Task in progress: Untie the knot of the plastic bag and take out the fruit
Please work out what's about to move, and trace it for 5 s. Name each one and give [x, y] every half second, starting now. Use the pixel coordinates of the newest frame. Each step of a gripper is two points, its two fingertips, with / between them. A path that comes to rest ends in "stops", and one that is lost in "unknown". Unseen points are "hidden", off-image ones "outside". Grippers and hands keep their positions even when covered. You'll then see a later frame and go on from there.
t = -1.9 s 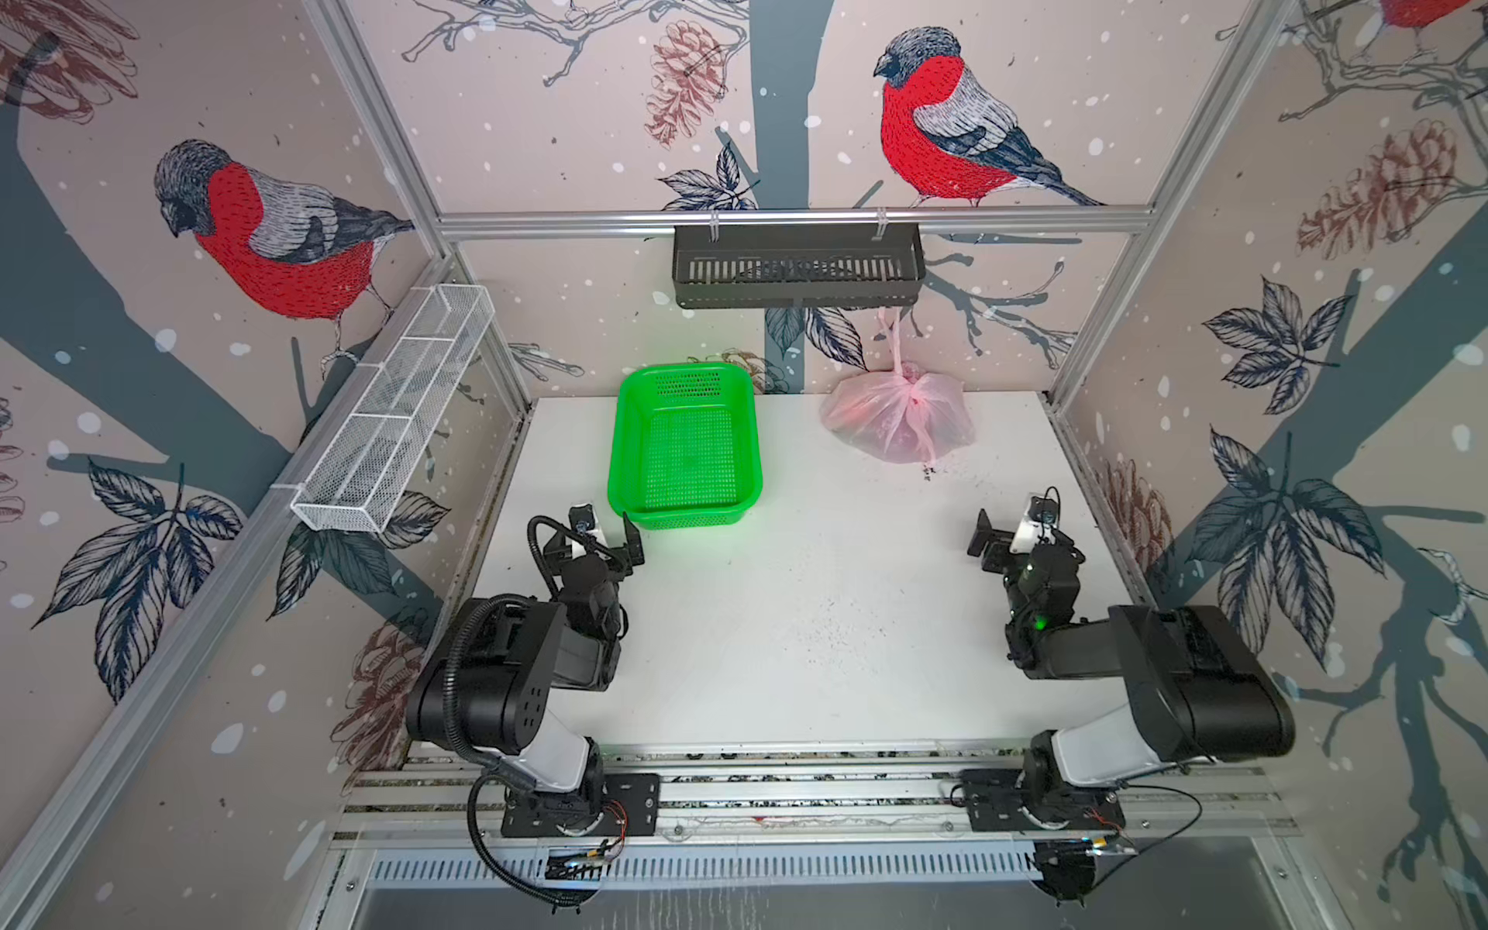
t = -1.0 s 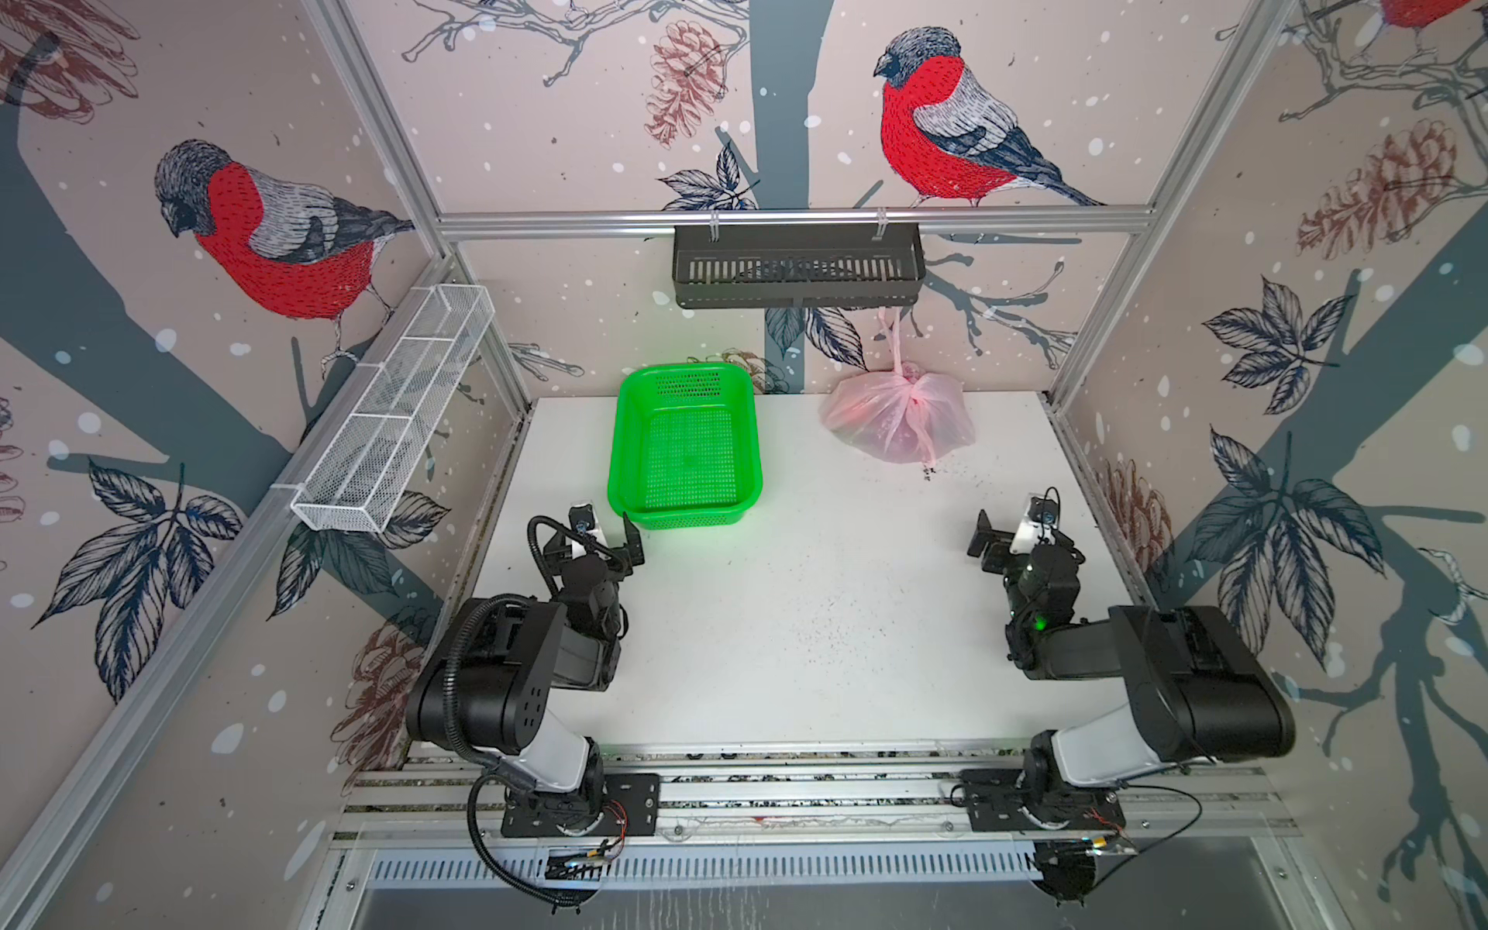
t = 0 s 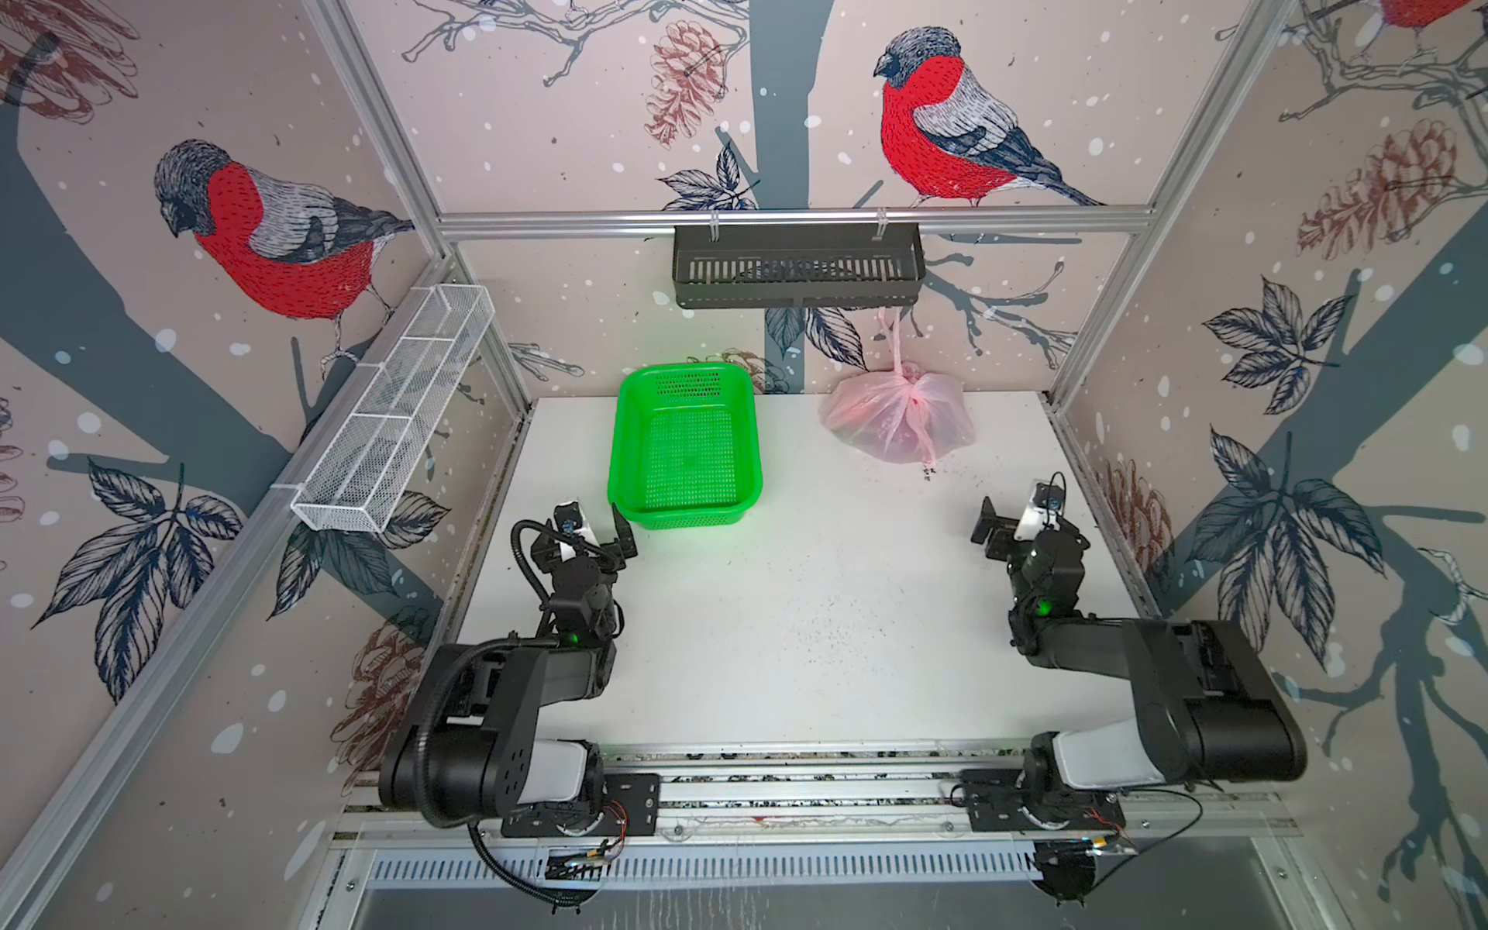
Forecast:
green plastic basket: [686, 444] [686, 444] [686, 444] [686, 444] [688, 437] [701, 450] [744, 493] [807, 554] [860, 586] [892, 594] [900, 598]
robot's left gripper: [550, 520]/[611, 506] [514, 505]/[573, 475] [535, 445]/[591, 423] [587, 441]/[630, 427] [621, 448]/[643, 440] [641, 461]/[646, 459] [678, 490]/[684, 488] [739, 561]/[746, 559] [787, 584]/[794, 583] [812, 591]/[819, 590] [817, 594]/[824, 592]
robot's right gripper: [987, 500]/[1047, 511] [1021, 486]/[1075, 511] [1009, 494]/[1054, 524] [973, 498]/[1029, 516] [958, 502]/[1013, 517] [940, 504]/[994, 517] [948, 507]/[1002, 523] [973, 521]/[1027, 543] [984, 522]/[1039, 546] [983, 517]/[1037, 542] [984, 510]/[1037, 535]

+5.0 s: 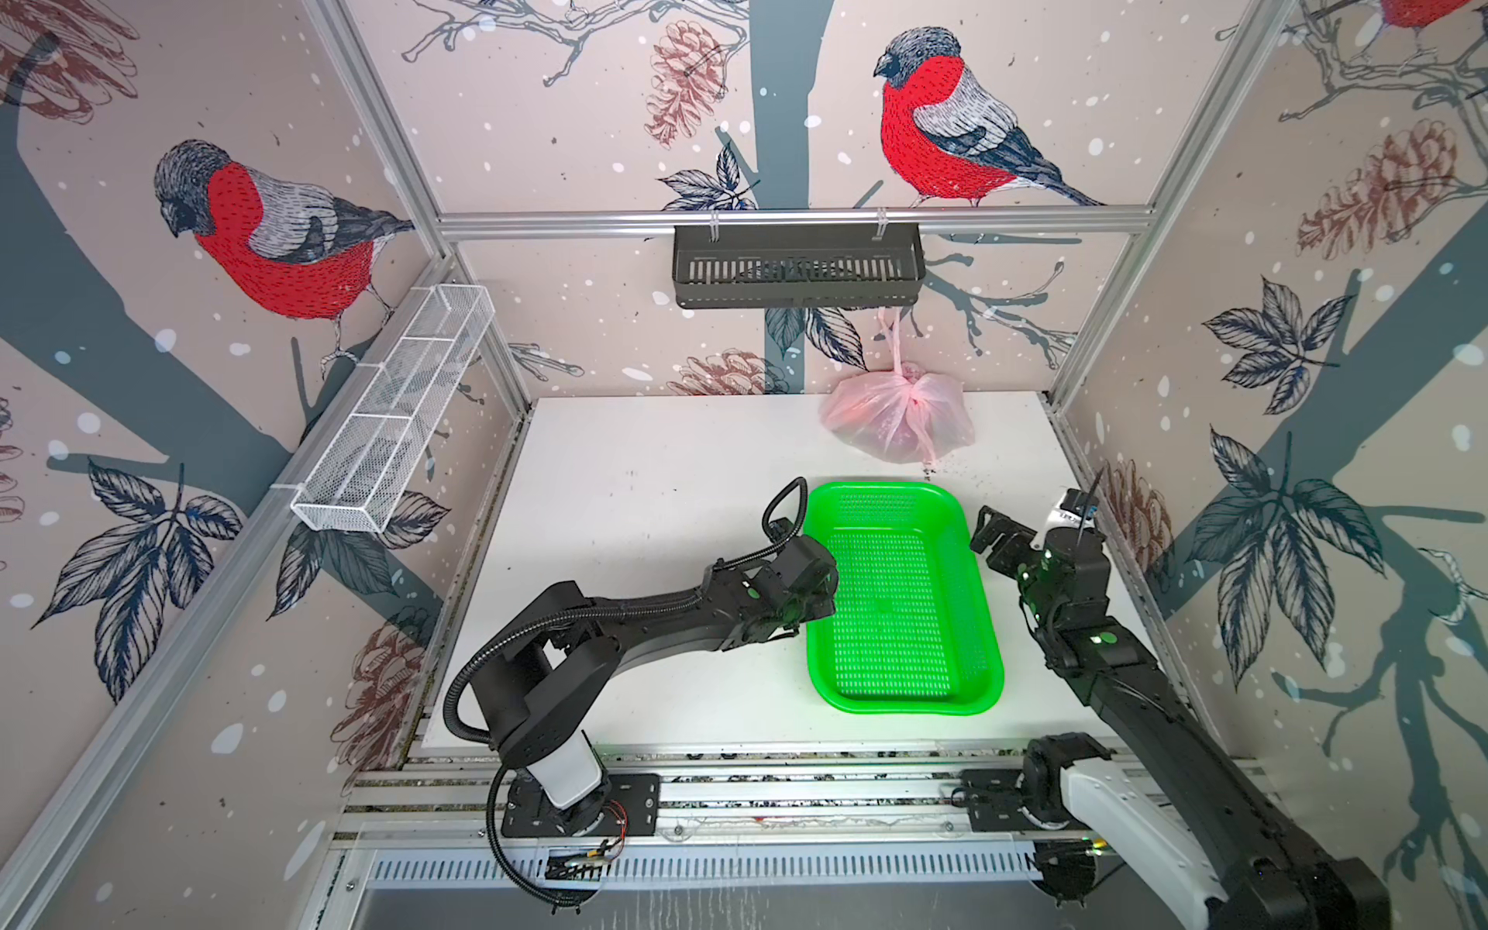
pink plastic bag: [897, 412] [897, 412] [897, 412] [894, 412] [888, 412] [886, 409] [881, 407] [816, 414] [695, 500] [680, 574] [676, 574]
robot's left gripper: [817, 594]/[824, 592] [798, 597]/[823, 592] [752, 569]/[787, 560] [684, 543]/[719, 533] [681, 539]/[714, 530] [691, 528]/[722, 520] [688, 522]/[719, 514] [640, 513]/[669, 498] [586, 507]/[617, 485] [576, 488]/[612, 467] [619, 468]/[653, 455]
robot's right gripper: [984, 510]/[1037, 535] [982, 495]/[1034, 519] [949, 444]/[991, 459] [898, 390]/[932, 400] [887, 380]/[920, 391] [887, 388]/[920, 400] [886, 392]/[891, 393] [814, 402]/[816, 402] [701, 476]/[703, 476] [691, 555]/[704, 544] [694, 570]/[721, 549]

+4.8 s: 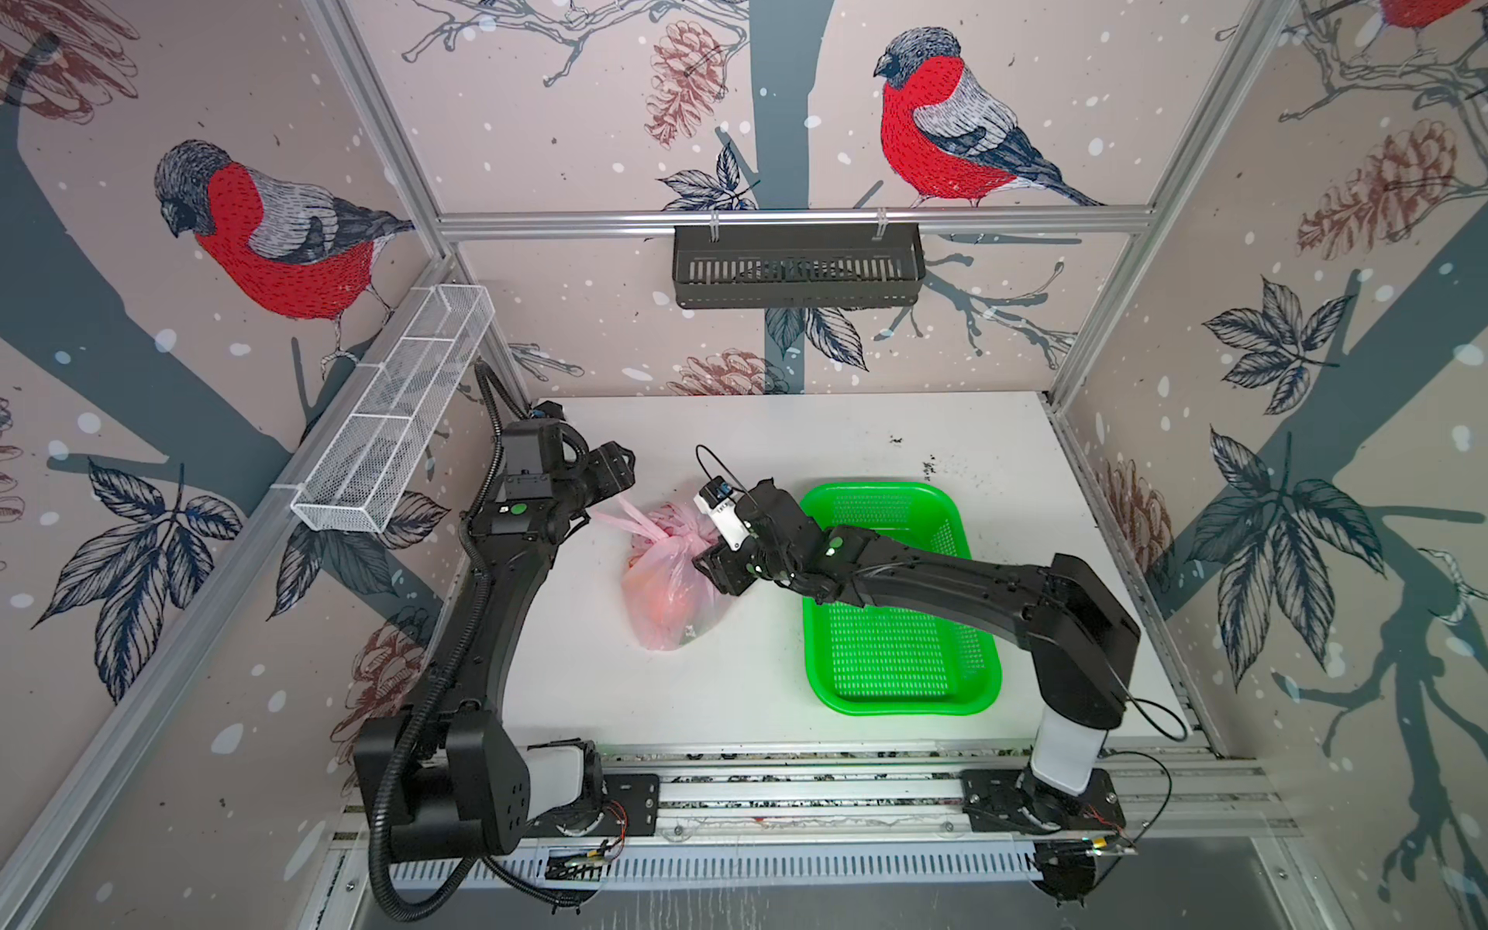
robot's left gripper: [596, 471]/[632, 454] [655, 469]/[690, 460] [683, 498]/[714, 493] [689, 501]/[690, 501] [612, 512]/[613, 511] [607, 524]/[608, 523] [612, 524]/[613, 524] [611, 519]/[612, 518] [599, 512]/[600, 511] [558, 534]/[559, 533] [548, 543]/[560, 525]
robot's right gripper: [693, 564]/[718, 543] [696, 585]/[725, 569] [689, 587]/[712, 578] [697, 574]/[700, 573] [727, 547]/[728, 547] [704, 543]/[730, 527] [661, 544]/[687, 516] [669, 557]/[675, 549] [719, 552]/[720, 551] [751, 519]/[753, 518] [723, 511]/[743, 502]

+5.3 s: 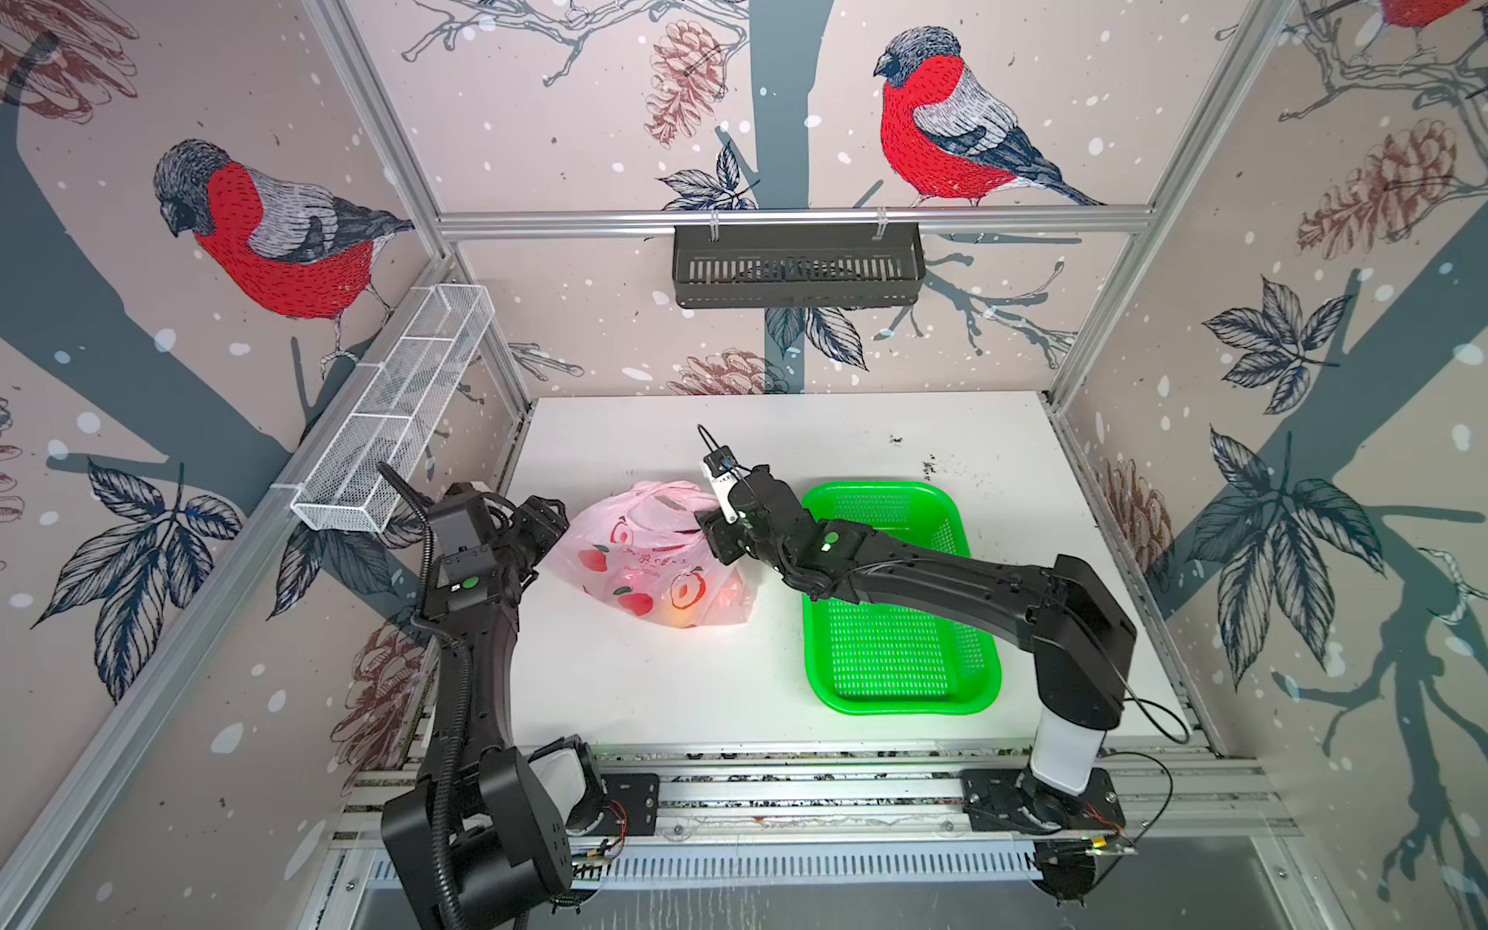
pink plastic bag: [660, 556] [662, 556] [663, 556] [666, 557] [670, 558] [669, 556] [668, 556] [665, 551] [663, 534] [667, 512] [677, 515]
robot's left gripper: [535, 532]/[560, 503] [545, 533]/[582, 502] [586, 510]/[639, 495] [605, 493]/[664, 498] [594, 498]/[652, 505] [580, 492]/[636, 489] [561, 496]/[618, 484] [556, 503]/[600, 490] [571, 490]/[575, 488] [579, 458]/[580, 457] [600, 489]/[601, 489]
robot's right gripper: [696, 515]/[727, 496] [691, 505]/[708, 493] [693, 501]/[712, 488] [703, 498]/[734, 480] [717, 498]/[751, 480] [697, 501]/[735, 475] [680, 505]/[724, 474] [705, 479]/[715, 474] [704, 462]/[709, 460] [712, 417]/[716, 415] [703, 448]/[737, 430]

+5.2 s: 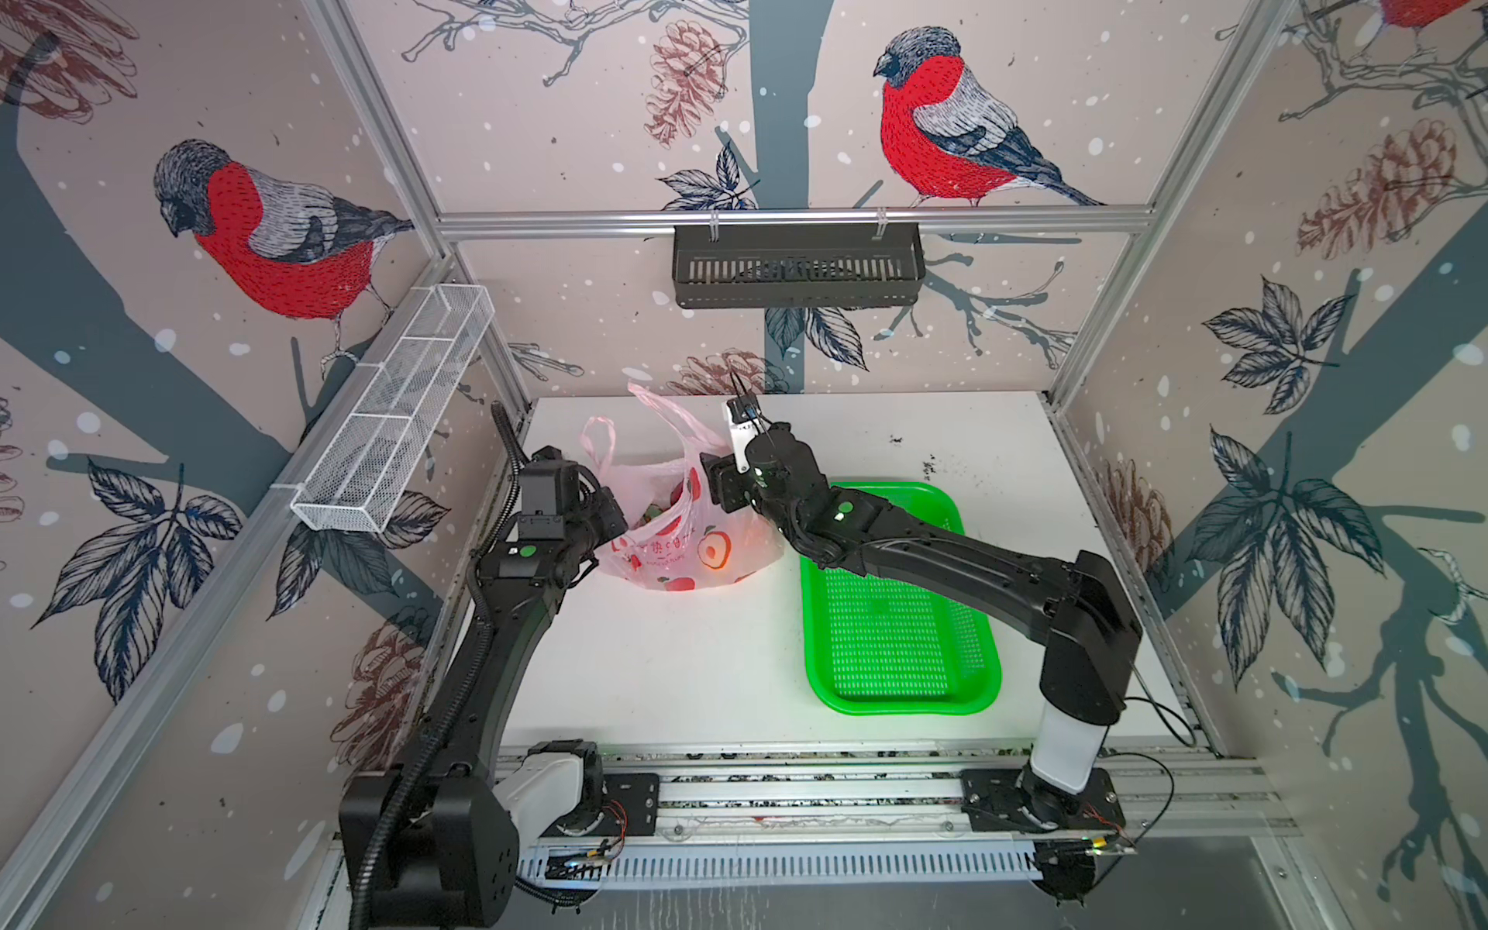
red fruit: hidden [665, 518] [665, 518] [670, 523] [674, 528] [674, 537] stops
robot's left gripper: [607, 509]/[608, 509] [617, 525]/[618, 525] [619, 531]/[620, 530] [620, 535]/[621, 534] [636, 559]/[637, 559] [630, 580]/[631, 580] stops
robot's right gripper: [703, 457]/[742, 442] [671, 497]/[707, 494] [672, 504]/[685, 504] [692, 538]/[694, 538] [717, 592]/[719, 592] [734, 609]/[739, 609] [718, 613]/[738, 612] [681, 607]/[689, 604] [672, 573]/[679, 571] [720, 529]/[728, 529] [742, 565]/[750, 565]

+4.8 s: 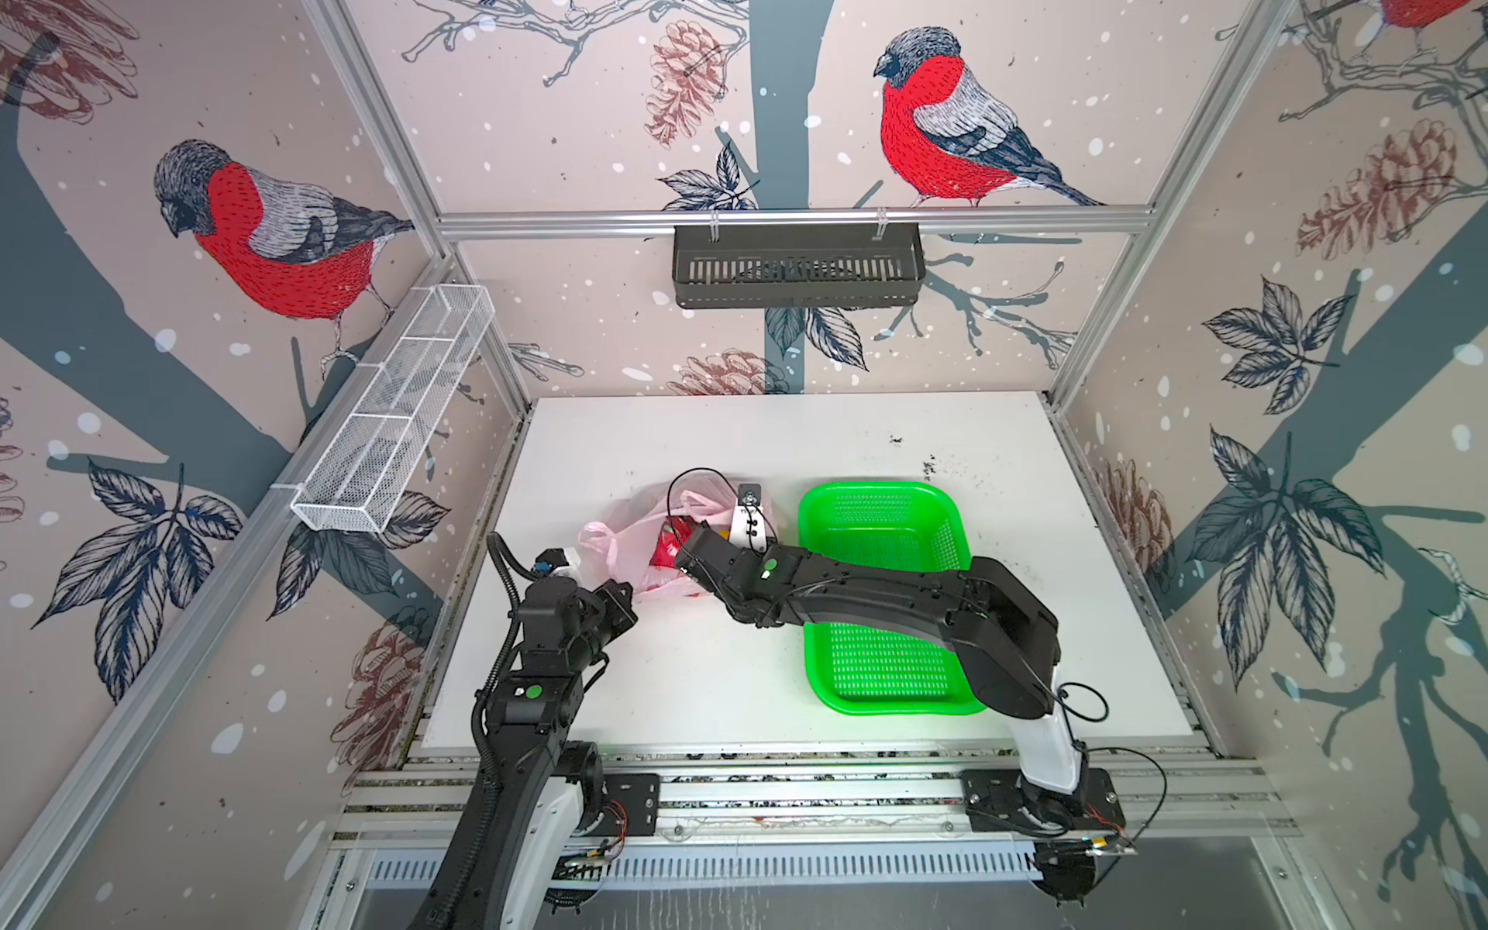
robot's right gripper: [740, 540]/[748, 540] [759, 589]/[767, 590] [745, 585]/[753, 585] [709, 566]/[719, 566] [711, 545]/[733, 546] [698, 541]/[735, 545] [703, 538]/[743, 546] stops

